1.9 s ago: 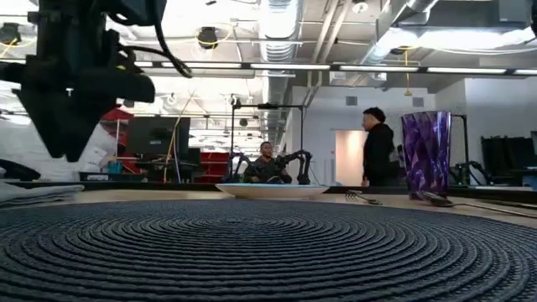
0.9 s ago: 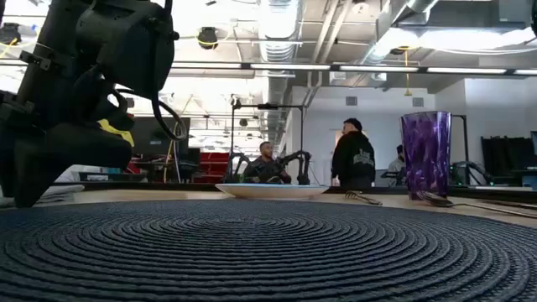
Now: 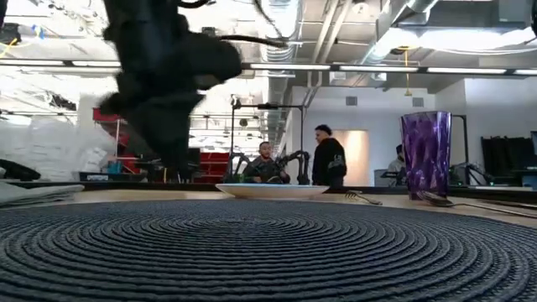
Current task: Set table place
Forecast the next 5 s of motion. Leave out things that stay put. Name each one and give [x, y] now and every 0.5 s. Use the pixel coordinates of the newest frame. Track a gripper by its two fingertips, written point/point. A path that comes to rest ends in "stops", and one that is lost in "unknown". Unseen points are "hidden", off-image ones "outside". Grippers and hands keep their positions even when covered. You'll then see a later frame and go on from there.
dark round woven placemat: [256, 250] [259, 249] [243, 244] [257, 242] [273, 242] stops
white plate with blue pattern: [273, 190] [273, 190] [273, 190] [273, 190] [273, 190] [273, 190] [273, 190] [273, 190] [273, 190] [278, 190] [294, 188]
left gripper: [181, 177]/[187, 179] [205, 197]/[211, 199] [211, 207]/[216, 208] [220, 173]/[224, 175] [208, 113]/[211, 114] [213, 49]/[215, 50] [164, 22]/[168, 23] stops
right gripper: outside outside outside outside outside [330, 83]/[327, 79] [310, 144]/[307, 140] [305, 171]/[306, 165] [301, 190]/[303, 182] [298, 194]/[299, 184] [295, 190]/[296, 182]

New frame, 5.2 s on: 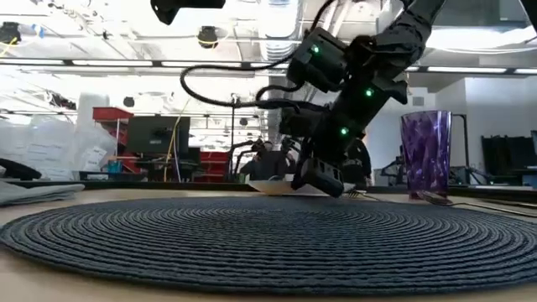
dark round woven placemat: [273, 242] [273, 242] [273, 242] [272, 245] [269, 249] [267, 251] [267, 251] [267, 251] [267, 251] [260, 250] [246, 244]
white plate with blue pattern: [300, 188] [297, 172] [300, 164] [298, 158] [294, 146] [294, 133] [286, 186] [286, 204] [286, 205] [273, 204] [261, 199]
right gripper: [294, 189]/[295, 181] [292, 157]/[293, 150] [298, 142]/[297, 136] [300, 131]/[299, 125] [303, 107]/[301, 101] [313, 81]/[309, 73] [319, 137]/[308, 126] [294, 156]/[288, 149] [292, 185]/[286, 180] [280, 202]/[275, 198] [261, 197]/[255, 193]

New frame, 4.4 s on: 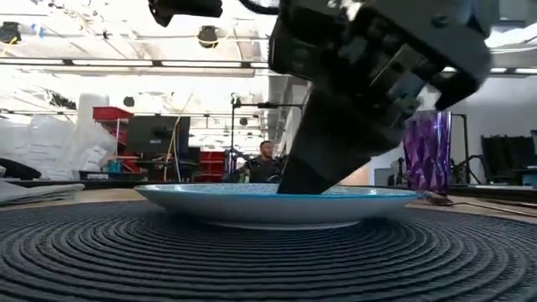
dark round woven placemat: [262, 251] [252, 248] [222, 225] [266, 220] [293, 216] [293, 216] [293, 216] [295, 215] [300, 214] [304, 212] [305, 211]
white plate with blue pattern: [276, 205] [261, 200] [263, 195] [283, 194] [294, 194] [294, 194] [294, 194] [297, 194] [300, 193] [304, 193] [305, 193]
left gripper: [162, 25]/[165, 26] [162, 27]/[165, 28] [159, 29]/[163, 30] [156, 31]/[160, 32] [174, 96]/[177, 100] [207, 168]/[205, 176] [219, 176]/[213, 187] [224, 179]/[218, 191] [230, 180]/[225, 192] [236, 182]/[231, 194] [242, 186]/[235, 198]
right gripper: [285, 203]/[279, 199] [261, 198]/[255, 195] [261, 192]/[256, 189] [273, 118]/[267, 113] [291, 61]/[285, 55] [310, 51]/[305, 43] [315, 52]/[309, 43] [315, 51]/[309, 42] stops

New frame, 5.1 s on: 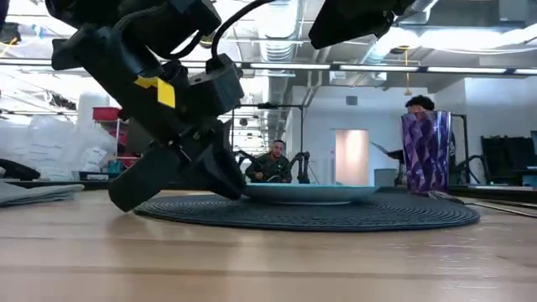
dark round woven placemat: [305, 211] [305, 211] [315, 209] [300, 206] [294, 206] [294, 206] [294, 206] [295, 205] [303, 204] stops
white plate with blue pattern: [305, 193] [305, 193] [312, 193] [292, 192] [284, 191] [285, 191] [285, 191] [287, 191] [294, 191] stops
left gripper: [243, 188]/[236, 199] [250, 183]/[241, 196] [261, 182]/[256, 195] [257, 181]/[254, 190] [261, 177]/[256, 184] [264, 174]/[256, 184] [263, 175]/[254, 188] [262, 177]/[253, 191] [260, 179]/[254, 187] [260, 181]/[257, 187] [270, 179]/[262, 191]
right gripper: [315, 48]/[310, 39] [315, 46]/[309, 36] [314, 44]/[308, 33] [314, 45]/[309, 33] [317, 50]/[312, 40] [336, 52]/[332, 44] [365, 52]/[361, 46] [388, 51]/[383, 46] [387, 48]/[383, 44] stops

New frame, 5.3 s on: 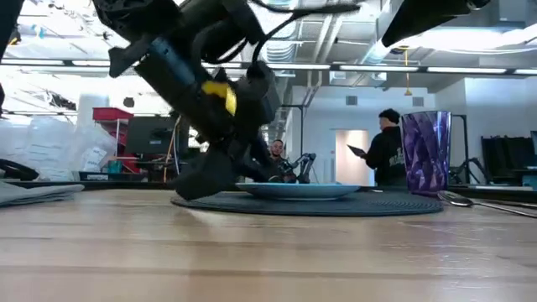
dark round woven placemat: [306, 204] [306, 203] [310, 202] [317, 206] [324, 211] [332, 217] [321, 237] [303, 248] [298, 248] [298, 248] [291, 248]
white plate with blue pattern: [298, 191] [299, 190] [301, 190] [306, 186] [311, 181] [316, 178] [326, 183] [333, 195] [335, 201] [335, 201] [327, 201]
left gripper: [279, 173]/[265, 182] [267, 181]/[259, 195] [271, 187]/[268, 195] [281, 177]/[277, 185] [291, 167]/[287, 175] [300, 159]/[294, 167] [294, 163]/[283, 171] [294, 172]/[280, 173] [312, 178]/[302, 180] [326, 189]/[318, 192] [334, 194]/[327, 196]
right gripper: [386, 46]/[382, 42] [382, 49]/[378, 44] [382, 48]/[378, 44] [381, 48]/[377, 44] [381, 48]/[377, 44] [381, 49]/[377, 44] [380, 51]/[376, 46] [387, 88]/[383, 84] [402, 151]/[397, 146] [419, 192]/[414, 189] [403, 199]/[398, 196]

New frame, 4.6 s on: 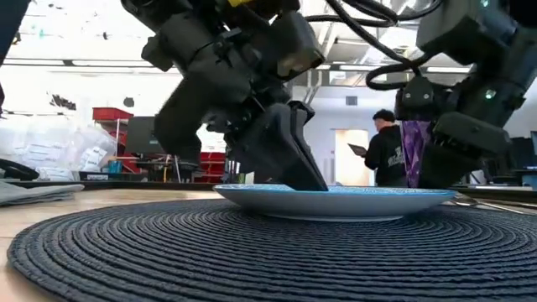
dark round woven placemat: [298, 248] [289, 248] [305, 248] [315, 248] [313, 248] [308, 249] [303, 249] [319, 240] [321, 231] stops
white plate with blue pattern: [335, 201] [326, 201] [343, 204] [354, 206] [353, 206] [350, 206] [346, 206] [328, 202] [321, 199] stops
left gripper: [328, 192]/[321, 194] [336, 195]/[329, 197] [341, 190]/[334, 196] [308, 139]/[301, 144] [239, 71]/[233, 73] [206, 81]/[199, 85] [173, 92]/[165, 97] [158, 92]/[151, 97] [173, 95]/[166, 100] [171, 105]/[164, 109] [121, 126]/[115, 129]
right gripper: [422, 200]/[417, 196] [398, 199]/[393, 195] [385, 199]/[380, 196] [370, 199]/[365, 196] [357, 199]/[353, 196] [357, 199]/[353, 196] [357, 200]/[353, 196] [329, 198]/[325, 195] [316, 185]/[312, 182] [318, 120]/[313, 114] [370, 87]/[365, 81]

